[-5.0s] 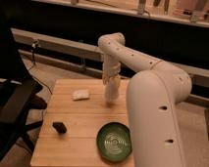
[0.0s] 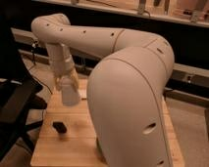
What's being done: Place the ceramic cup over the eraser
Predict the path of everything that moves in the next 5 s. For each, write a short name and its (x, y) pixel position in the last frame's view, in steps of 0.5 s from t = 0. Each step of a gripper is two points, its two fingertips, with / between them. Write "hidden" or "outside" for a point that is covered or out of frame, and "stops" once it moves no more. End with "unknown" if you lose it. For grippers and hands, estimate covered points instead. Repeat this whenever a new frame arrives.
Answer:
white ceramic cup: (70, 92) (67, 94) (64, 97) (61, 100) (58, 103) (56, 105) (56, 106) (54, 106) (49, 108) (51, 111) (52, 113)
robot's right gripper: (71, 92)/(70, 92) (67, 94)/(65, 95) (63, 97)/(62, 98) (60, 100)/(58, 100) (59, 102)/(57, 102) (57, 104)/(55, 104) (57, 104)/(56, 104) (55, 105)/(53, 105) (50, 107)/(49, 108) (51, 110)/(50, 111) (52, 112)/(51, 113)

